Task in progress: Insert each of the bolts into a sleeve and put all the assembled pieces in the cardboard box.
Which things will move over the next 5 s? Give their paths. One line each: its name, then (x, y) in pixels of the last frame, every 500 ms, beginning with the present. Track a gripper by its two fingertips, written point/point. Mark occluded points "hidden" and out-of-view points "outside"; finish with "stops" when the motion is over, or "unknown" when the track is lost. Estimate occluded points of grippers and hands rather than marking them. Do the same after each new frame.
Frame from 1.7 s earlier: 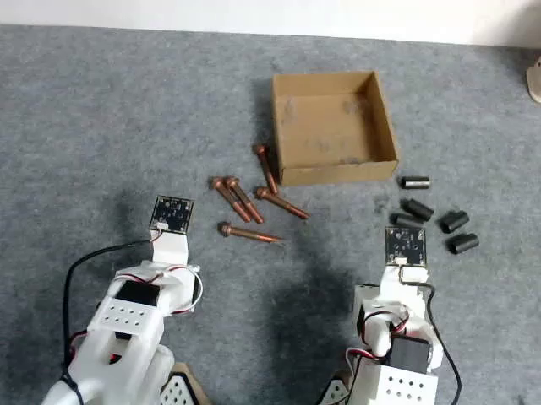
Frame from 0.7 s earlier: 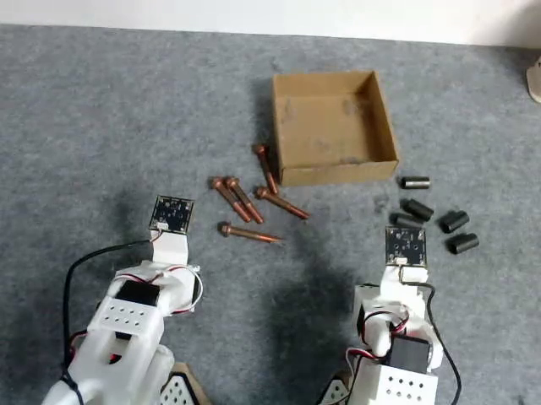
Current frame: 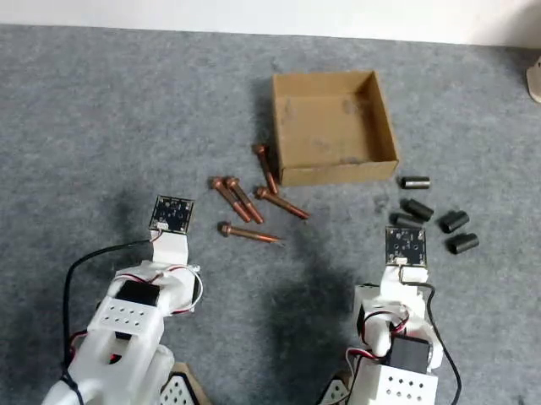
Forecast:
left gripper: (161, 282)/(167, 283) (159, 276)/(166, 277) (157, 269)/(164, 271) (155, 265)/(163, 265) (154, 264)/(164, 262) (153, 262)/(164, 259) (160, 252)/(173, 246) (172, 237)/(189, 226) (184, 221)/(205, 207) (207, 208)/(230, 199) (222, 208)/(243, 197)

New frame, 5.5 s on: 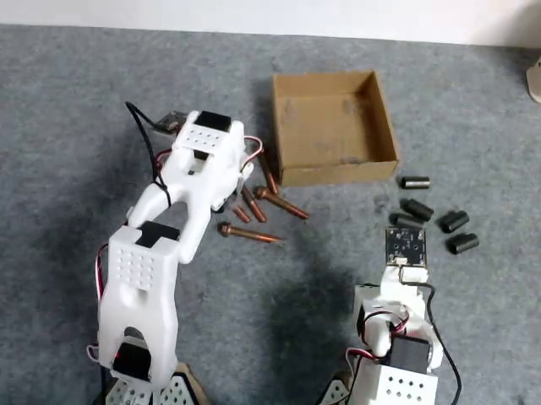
copper bolt: (229, 200) (187, 235) (167, 248) (160, 279) (158, 283) (157, 285) (157, 285) (157, 286) (158, 285) (168, 285) (184, 277)
copper bolt: (249, 234) (249, 249) stops
black metal sleeve: (462, 243) (462, 243) (462, 243) hidden hidden (462, 243) (462, 243) hidden hidden (456, 238) (432, 228)
left gripper: (223, 204)/(234, 198) (183, 238)/(192, 230) (161, 248)/(170, 242) (152, 275)/(161, 272) (151, 278)/(161, 275) (151, 279)/(161, 278) (151, 280)/(161, 279) (151, 280)/(161, 279) (152, 279)/(162, 278) (161, 280)/(171, 278) (178, 273)/(188, 269)
right gripper: (393, 297)/(400, 298) (393, 297)/(400, 298) (397, 298)/(405, 300) (417, 289)/(426, 294) (448, 257)/(463, 269) (461, 244)/(476, 263) (461, 236)/(475, 257) (455, 232)/(468, 253) (458, 234)/(468, 251) (453, 230)/(461, 246) (428, 221)/(438, 235)

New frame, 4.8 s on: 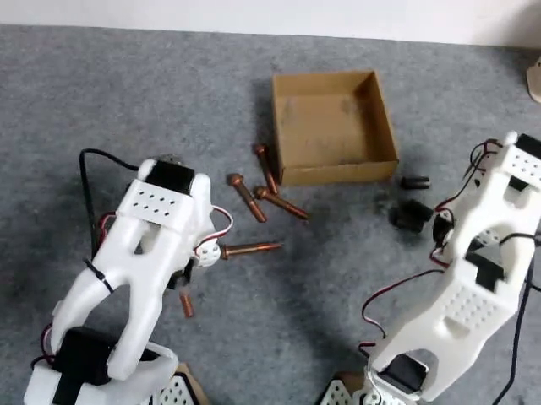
copper bolt: (182, 289) (188, 260) (194, 231) (199, 203) (198, 174) (228, 180) (254, 199) (260, 214) (268, 222) (286, 223) (321, 218)
black metal sleeve: (445, 231) (414, 223) (384, 215) (352, 209) (318, 213) (274, 229) (274, 232) (273, 233) (272, 233) (285, 230) (321, 223)
left gripper: (175, 284)/(185, 281) (182, 257)/(193, 252) (189, 229)/(200, 223) (194, 201)/(206, 195) (194, 173)/(206, 167) (218, 176)/(234, 172) (244, 195)/(262, 193) (252, 208)/(267, 208) (246, 209)/(283, 222) (223, 210)/(283, 231) (189, 223)/(252, 230)
right gripper: (440, 224)/(450, 239) (408, 218)/(421, 228) (376, 212)/(392, 218) (343, 207)/(362, 209) (309, 210)/(326, 206) (265, 227)/(281, 219) (265, 231)/(281, 223) (264, 233)/(281, 223) (264, 233)/(283, 220) (277, 229)/(298, 218) (312, 223)/(331, 218)

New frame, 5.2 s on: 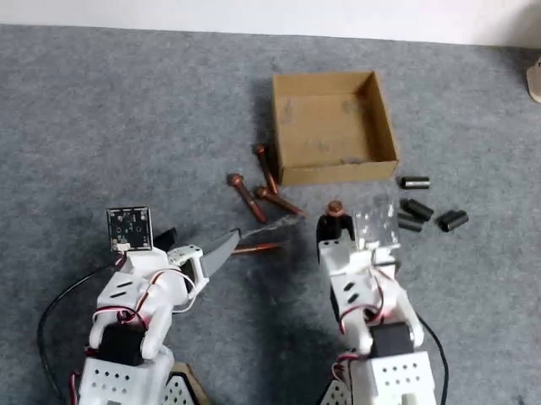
copper bolt: (335, 216) (326, 160) (318, 129) (311, 137) (301, 143) (289, 142) stops
black metal sleeve: (335, 221) hidden hidden hidden (301, 147) (290, 145) stops
black metal sleeve: (453, 221) (453, 221) (453, 221) (453, 221) (453, 221) hidden hidden hidden (448, 219) (439, 220) (418, 223)
right gripper: (325, 220)/(344, 219) (318, 164)/(336, 162) (321, 130)/(342, 129) (342, 129)/(370, 132) (381, 137)/(411, 147) (436, 177)/(456, 200) (447, 205)/(462, 230) (445, 212)/(457, 232) (444, 211)/(454, 228) (434, 212)/(444, 228) (413, 216)/(423, 231)

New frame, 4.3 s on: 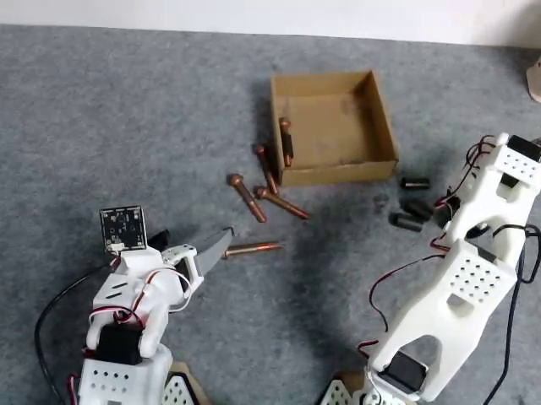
black metal sleeve: (447, 219) (426, 222) (406, 225) (374, 230) (358, 235) hidden hidden hidden hidden hidden hidden
black metal sleeve: (407, 222) (400, 222) (392, 221) hidden hidden (384, 221) stops
left gripper: (167, 230)/(232, 228) (169, 230)/(233, 228) (170, 230)/(234, 228) (171, 234)/(234, 229) (161, 267)/(212, 215) (155, 281)/(200, 220) (157, 291)/(195, 246) (193, 276)/(216, 238) (224, 262)/(233, 234) (233, 258)/(237, 239) (234, 261)/(235, 249)
right gripper: (443, 211)/(452, 227) (422, 214)/(431, 230) (401, 218)/(411, 233) (369, 222)/(379, 237) (353, 229)/(364, 242) (353, 244)/(365, 256) stops

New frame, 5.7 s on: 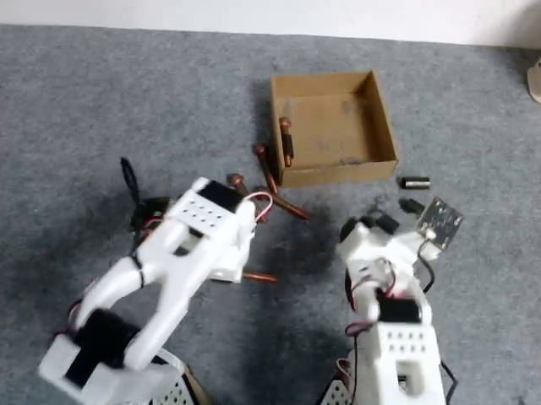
copper bolt: (243, 274) (232, 252) (224, 238) (221, 217) (241, 193) (259, 200) (259, 205) (260, 210) (280, 214) (300, 218) (320, 222)
black metal sleeve: (356, 231) (349, 215) (331, 216) (309, 228) (292, 235) (281, 236) (279, 238) (276, 240) (291, 236) (305, 232) (320, 229)
left gripper: (227, 277)/(230, 267) (217, 247)/(224, 238) (211, 228)/(221, 219) (208, 206)/(220, 198) (225, 183)/(242, 179) (242, 190)/(261, 187) (243, 194)/(261, 191) (244, 197)/(261, 194) (220, 207)/(255, 203) (195, 217)/(248, 212) (171, 227)/(242, 221)
right gripper: (348, 224)/(363, 234) (339, 212)/(358, 212) (321, 213)/(340, 212) (299, 227)/(318, 222) (283, 236)/(300, 227) (273, 237)/(289, 227) (270, 237)/(286, 227) (267, 238)/(284, 227) (281, 234)/(299, 224) (295, 230)/(314, 222) (309, 225)/(330, 219)

